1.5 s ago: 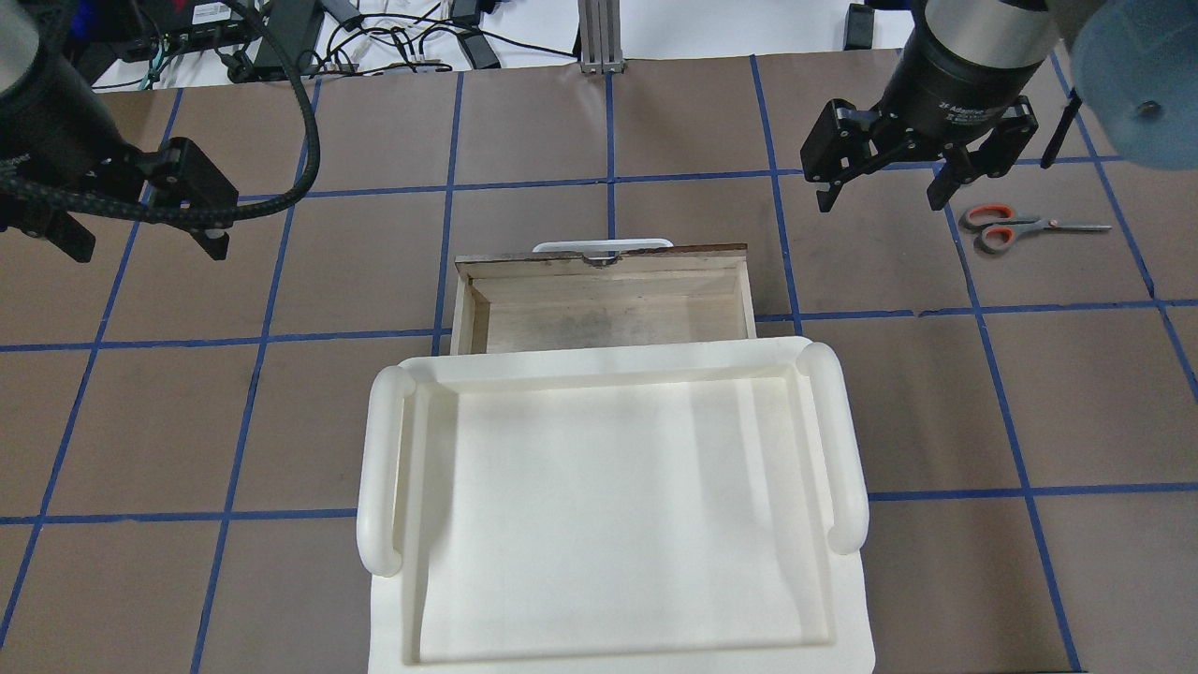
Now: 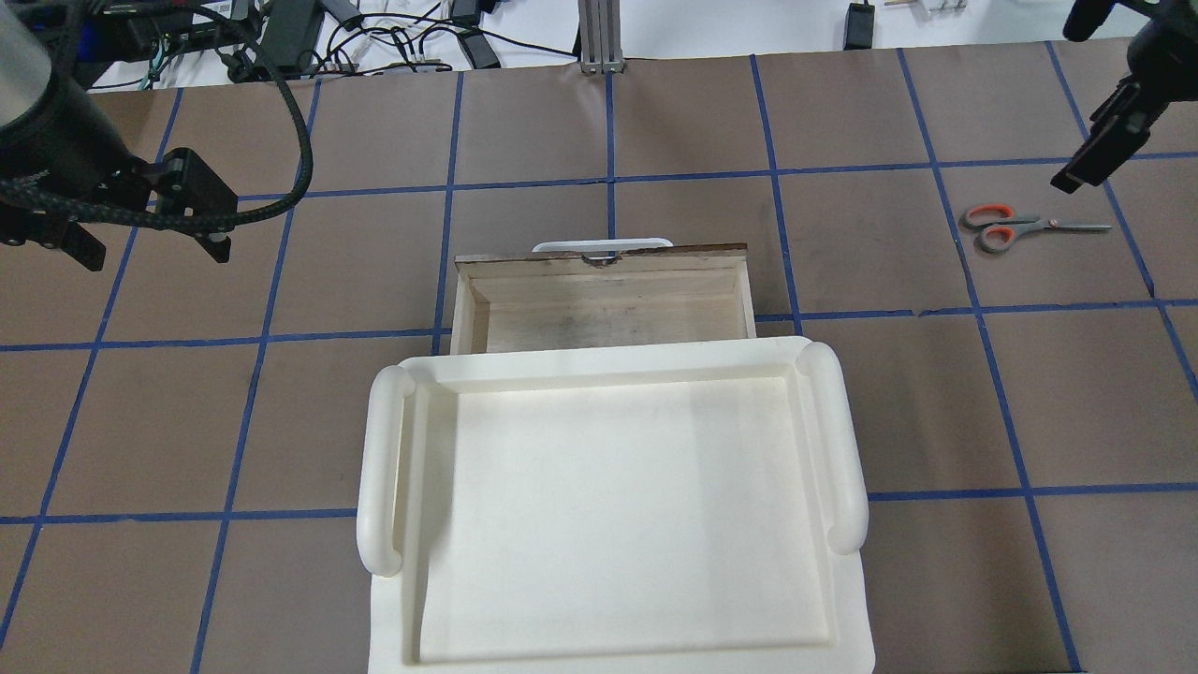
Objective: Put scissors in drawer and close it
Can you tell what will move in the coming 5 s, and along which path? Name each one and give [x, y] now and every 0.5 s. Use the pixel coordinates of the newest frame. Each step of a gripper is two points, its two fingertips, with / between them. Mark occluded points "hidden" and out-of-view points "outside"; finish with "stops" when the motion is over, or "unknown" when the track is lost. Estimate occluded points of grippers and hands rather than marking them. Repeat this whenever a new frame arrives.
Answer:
scissors with orange and grey handles: [1028, 228] [1028, 228] [1028, 228] [1028, 228] [1028, 228] [1028, 228] [1028, 228] [1028, 228] [1029, 223] [1033, 201] [1002, 168]
robot's left gripper: [102, 259]/[220, 252] [111, 260]/[226, 253] [143, 254]/[251, 245] [226, 228]/[329, 221] [257, 228]/[355, 224] [247, 237]/[348, 234] [243, 235]/[344, 235] [237, 237]/[338, 238] [236, 239]/[338, 240] stops
robot's right gripper: [1064, 184]/[1101, 124] [1101, 202]/[1109, 138] [1075, 226]/[1070, 167] [1061, 240]/[1050, 183] [1060, 244]/[1049, 189] [1054, 242]/[1044, 192] [1047, 244]/[1037, 195] [1043, 244]/[1034, 202] [1042, 233]/[1037, 213] [1048, 209]/[1043, 192] [1024, 175]/[1017, 156]

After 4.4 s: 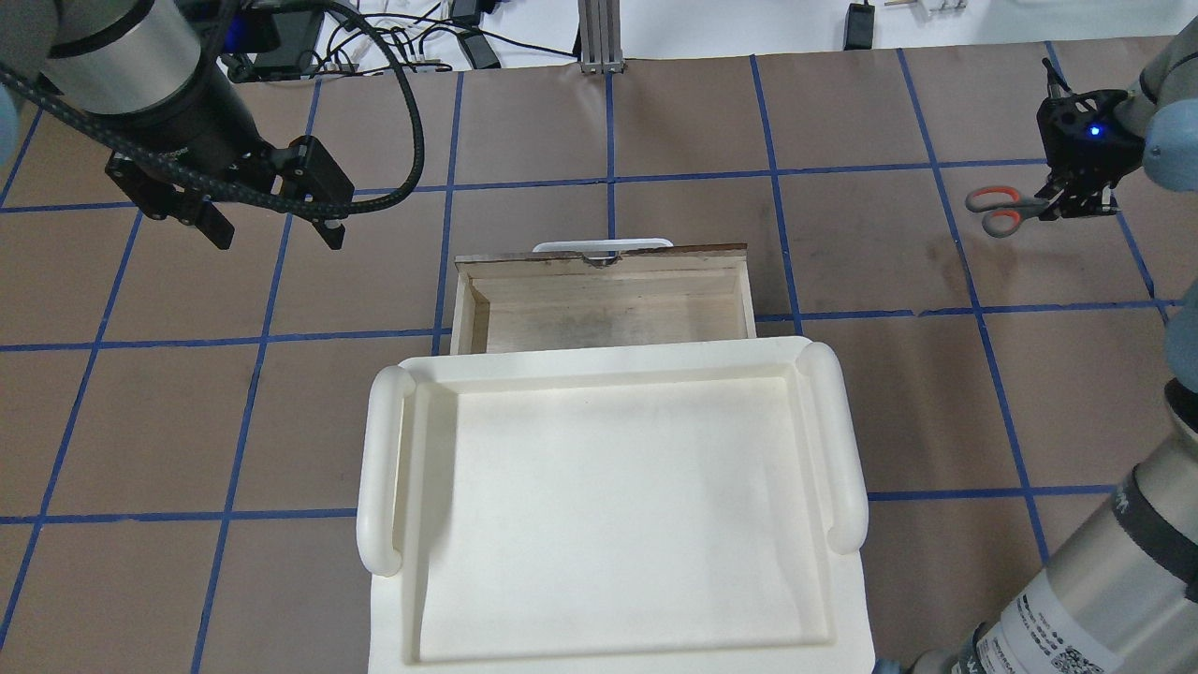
scissors with orange and grey handles: [1033, 208] [1011, 175] [930, 167] [827, 193] [723, 235] [620, 277] [588, 304] [592, 320] [597, 331] stops
robot's left gripper: [232, 239]/[335, 240] [229, 241]/[332, 242] [226, 243]/[330, 244] [225, 243]/[330, 244] [223, 237]/[328, 238] [194, 229]/[304, 234] [186, 229]/[298, 233] [184, 230]/[295, 236] stops
robot's right gripper: [1047, 215]/[1043, 199] [1035, 181]/[1028, 163] [948, 170]/[941, 149] [803, 201]/[798, 180] [695, 251]/[691, 230] [617, 288]/[616, 267] [600, 309]/[598, 288] [604, 328]/[604, 307] [601, 336]/[605, 289] [607, 306]/[634, 237] [657, 233]/[729, 191]

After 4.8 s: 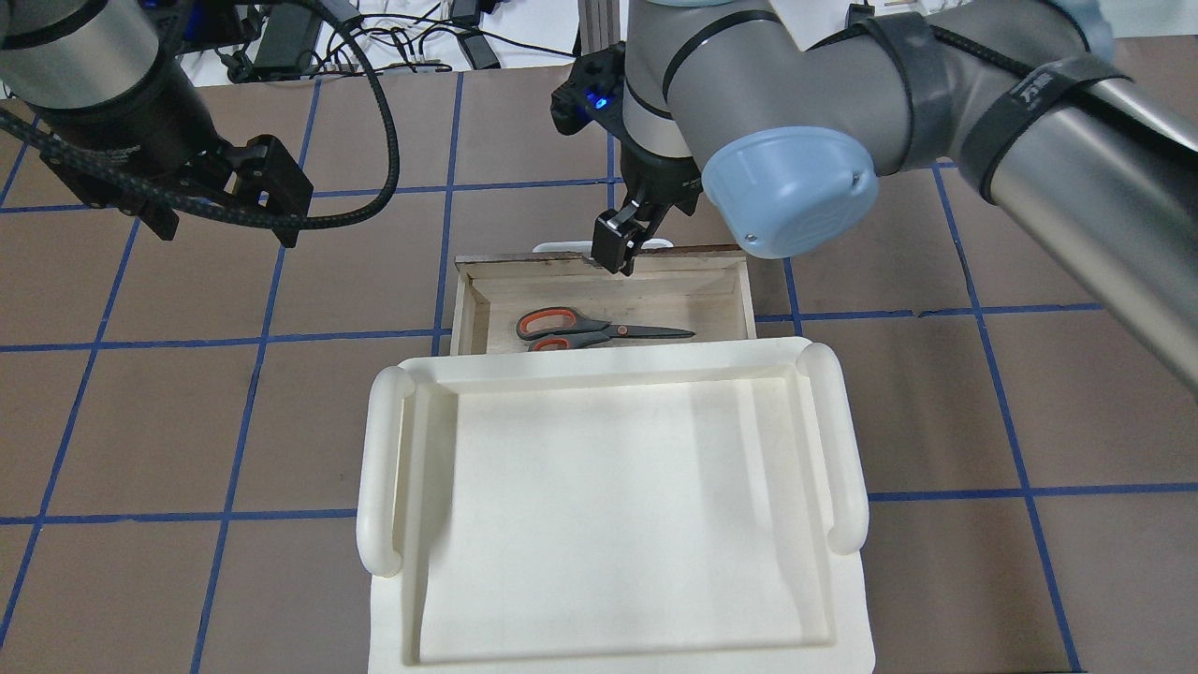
robot's left gripper: [176, 229]/[289, 237] [174, 229]/[288, 236] [174, 229]/[288, 237] [172, 228]/[285, 236] [167, 228]/[282, 236] [183, 218]/[294, 224] [291, 158]/[385, 153] [436, 154]/[516, 144] [516, 159]/[589, 149] [546, 200]/[615, 194] [562, 224]/[630, 219]
robot's right gripper: [626, 264]/[685, 210] [737, 193]/[823, 163] [784, 186]/[880, 168] [793, 200]/[892, 189] [797, 205]/[894, 194] [807, 195]/[905, 189] [808, 186]/[908, 185] [809, 188]/[909, 187] stops

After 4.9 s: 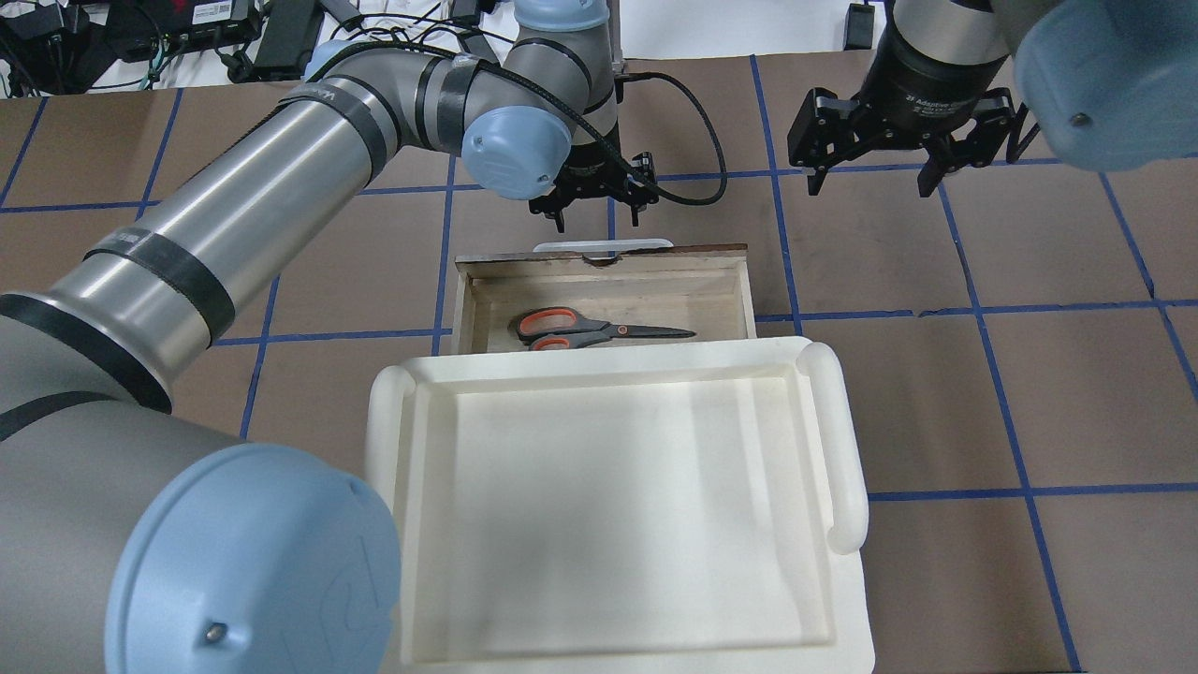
scissors with orange and grey handles: [597, 331] [597, 331] [592, 341] [591, 354] [592, 364] [592, 365] hidden hidden hidden hidden hidden
wooden drawer with white handle: [603, 311] [603, 311] [599, 322] [598, 336] [599, 345] [599, 352] hidden hidden hidden hidden hidden
robot's left gripper: [562, 223]/[629, 218] [562, 237]/[628, 232] [559, 263]/[626, 258] [581, 275]/[653, 266] [581, 254]/[653, 247] [569, 265]/[640, 263] [563, 331]/[638, 333] [554, 380]/[633, 384] [560, 332]/[638, 336] [501, 220]/[589, 224] [340, 236]/[440, 241]

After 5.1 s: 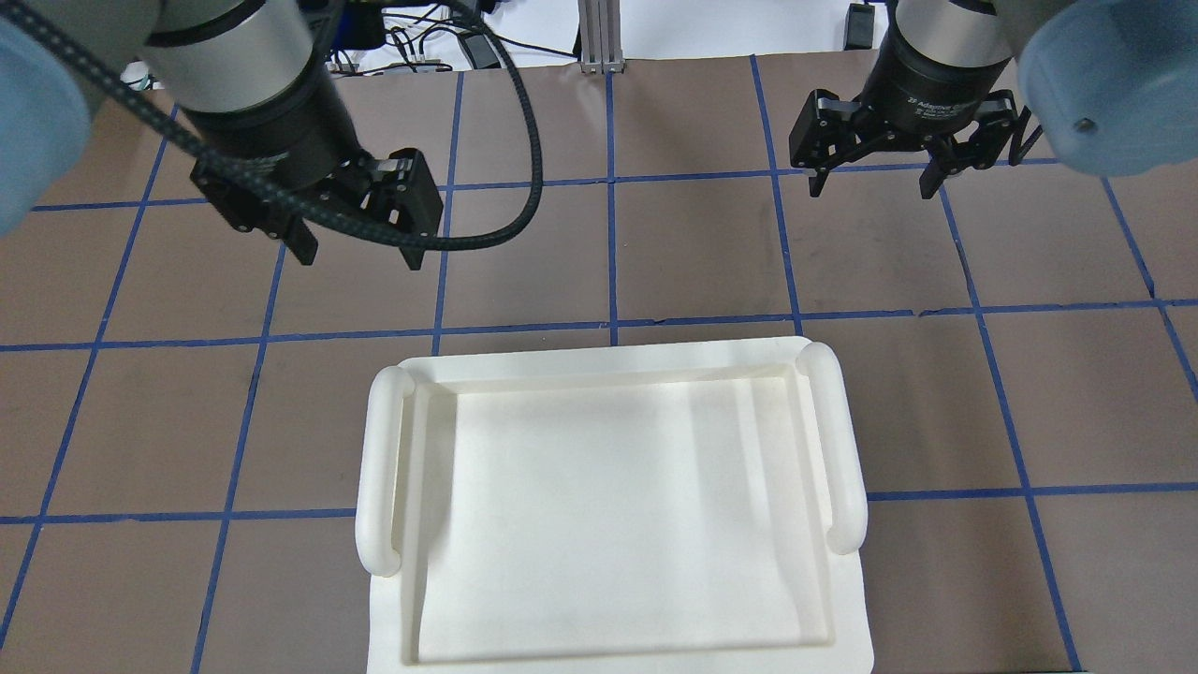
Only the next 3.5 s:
robot's left gripper: [316, 256]/[416, 261] [242, 294]/[342, 292] [244, 227]/[348, 219] [257, 207]/[361, 201] [251, 215]/[356, 211] [252, 226]/[357, 222] [245, 226]/[351, 222] [240, 232]/[348, 228]

